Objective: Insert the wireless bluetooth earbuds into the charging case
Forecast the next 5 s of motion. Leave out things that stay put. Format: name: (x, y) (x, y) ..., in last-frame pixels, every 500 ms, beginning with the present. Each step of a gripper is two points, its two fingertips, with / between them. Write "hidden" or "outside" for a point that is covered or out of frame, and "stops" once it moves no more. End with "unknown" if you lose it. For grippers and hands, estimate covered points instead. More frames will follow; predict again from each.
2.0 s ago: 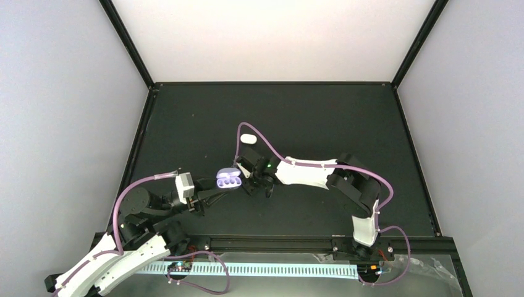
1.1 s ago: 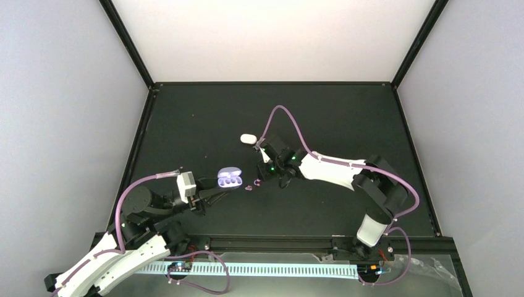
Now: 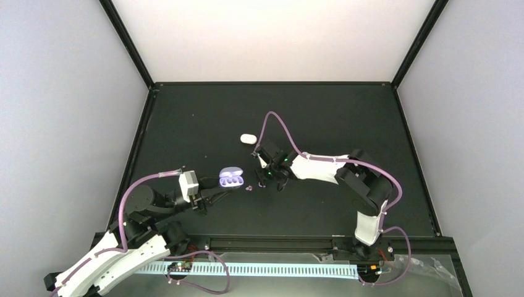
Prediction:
purple earbud: (261, 184) (272, 180) (285, 180) (284, 178) (285, 179) (285, 178) (285, 178) (286, 178) (286, 179) (286, 179) (288, 168)
right gripper: (259, 181)/(265, 185) (270, 178)/(275, 182) (284, 178)/(288, 183) (285, 177)/(288, 182) (283, 176)/(287, 180) (283, 176)/(287, 181) (283, 176)/(287, 181) (283, 175)/(287, 177) (283, 177)/(287, 178) (283, 178)/(287, 180) (288, 166)/(289, 170)

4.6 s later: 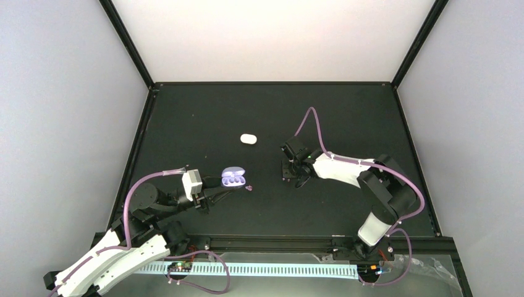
lavender charging case: (233, 176) (233, 176) (252, 161) (268, 133) (248, 134) (229, 150) (222, 157) stops
purple earbud: (286, 179) (288, 165) (304, 124) (294, 180) (291, 200) (292, 199) (292, 199) (292, 199) (291, 201) stops
left gripper: (232, 179)/(236, 189) (232, 179)/(236, 189) (251, 163)/(254, 173) (267, 136)/(271, 146) (247, 137)/(253, 147) (227, 153)/(233, 162) (221, 160)/(227, 169) stops
right gripper: (283, 178)/(287, 180) (289, 163)/(290, 168) (305, 122)/(306, 127) (313, 117)/(310, 121) (304, 155)/(306, 163) (295, 191)/(299, 197) (291, 196)/(295, 199) (292, 197)/(295, 199) (290, 198)/(294, 200) (284, 196)/(288, 197) (287, 197)/(290, 197)

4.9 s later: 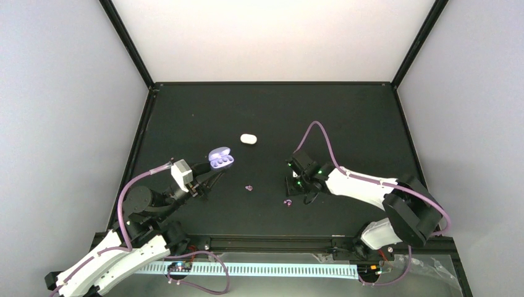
lavender charging case: (221, 158) (221, 158) (221, 158) (221, 158) (221, 158) (221, 158) (221, 158) (221, 158) (221, 158) (228, 157) (255, 149)
purple earbud: (287, 202) (287, 202) (287, 204) (287, 205) (287, 206) (287, 206) (287, 207) (287, 206) (287, 202) (287, 179) (301, 146)
left gripper: (220, 162)/(226, 170) (220, 162)/(226, 170) (220, 162)/(226, 170) (220, 162)/(227, 170) (220, 162)/(227, 170) (220, 162)/(227, 170) (220, 162)/(227, 170) (220, 162)/(227, 170) (221, 162)/(227, 170) (227, 160)/(232, 169) (254, 152)/(258, 160)
right gripper: (287, 196)/(290, 197) (287, 199)/(290, 200) (287, 201)/(290, 201) (287, 202)/(290, 202) (286, 200)/(289, 200) (285, 204)/(288, 204) (286, 205)/(289, 205) (286, 204)/(289, 204) (287, 200)/(290, 200) (290, 177)/(292, 181) (304, 144)/(305, 149)

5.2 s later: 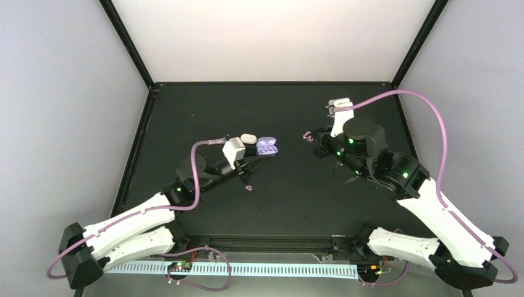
lavender charging case: (267, 146) (289, 134) (300, 127) (306, 123) (303, 125) (300, 126) (262, 139) (204, 159) (214, 170) (210, 179) (213, 182)
purple earbud: (308, 136) (318, 131) (318, 127) (315, 124) (311, 126) (308, 129) (270, 142) (214, 160) (221, 172) (218, 181) (220, 185)
left gripper: (266, 148)/(269, 157) (287, 136)/(290, 146) (298, 131)/(301, 140) (305, 127)/(307, 137) (302, 128)/(304, 138) (299, 128)/(302, 139) (261, 142)/(265, 153) (202, 163)/(209, 174) (212, 173)/(217, 184) (208, 182)/(213, 192) (211, 185)/(216, 195)
right gripper: (310, 134)/(311, 138) (320, 128)/(321, 132) (320, 121)/(321, 126) (320, 117)/(320, 122) (325, 117)/(319, 122) (329, 117)/(319, 123) (324, 139)/(314, 143) (314, 171)/(307, 174) (306, 169)/(299, 171) (304, 168)/(297, 171) (303, 161)/(306, 171)

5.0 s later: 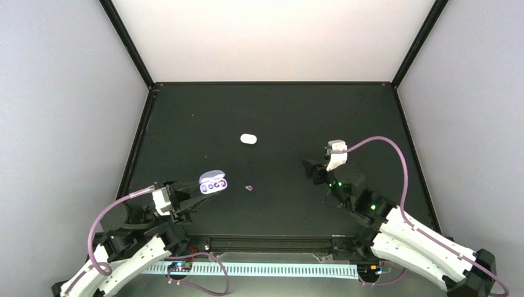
lavender charging case: (213, 182) (219, 176) (217, 171) (209, 175) stops
purple earbud: (220, 185) (225, 178) (224, 173) (217, 177) stops
purple earbud: (249, 188) (249, 188) (249, 188) (249, 188) (249, 188) (249, 188) (249, 188) hidden hidden hidden (265, 162)
left gripper: (211, 185)/(216, 195) (216, 178)/(220, 188) (215, 174)/(220, 184) (208, 178)/(213, 187) stops
right gripper: (303, 161)/(306, 171) (298, 174)/(301, 184) (285, 181)/(289, 195) (273, 178)/(279, 193) (255, 179)/(262, 193) (237, 181)/(245, 194) (236, 180)/(245, 192) (237, 181)/(246, 194) (238, 183)/(249, 195) (241, 185)/(251, 196) (254, 172)/(260, 180)

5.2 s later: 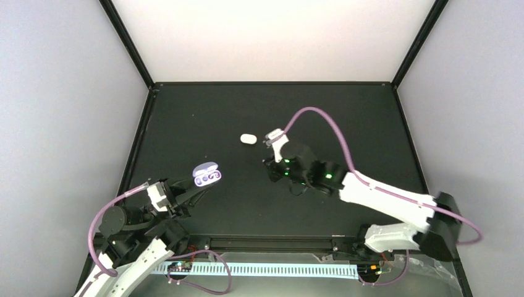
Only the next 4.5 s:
lavender charging case: (206, 174) (234, 152) (259, 144) (268, 145) (271, 145) stops
purple earbud: (215, 176) (243, 156) (267, 148) (275, 150) (278, 150) hidden hidden hidden hidden (281, 148)
purple earbud: (265, 162) (286, 143) (288, 143) (275, 147) (267, 147) stops
left gripper: (205, 177)/(210, 188) (234, 156)/(238, 166) (258, 146)/(262, 158) (266, 147)/(270, 159) (269, 148)/(273, 159) stops
right gripper: (264, 162)/(268, 167) (287, 142)/(288, 147) (290, 140)/(289, 145) (278, 142)/(277, 148) (270, 142)/(269, 148) (268, 142)/(268, 148) (267, 142)/(266, 148) (268, 142)/(266, 148) (270, 142)/(267, 150) (273, 139)/(269, 153)

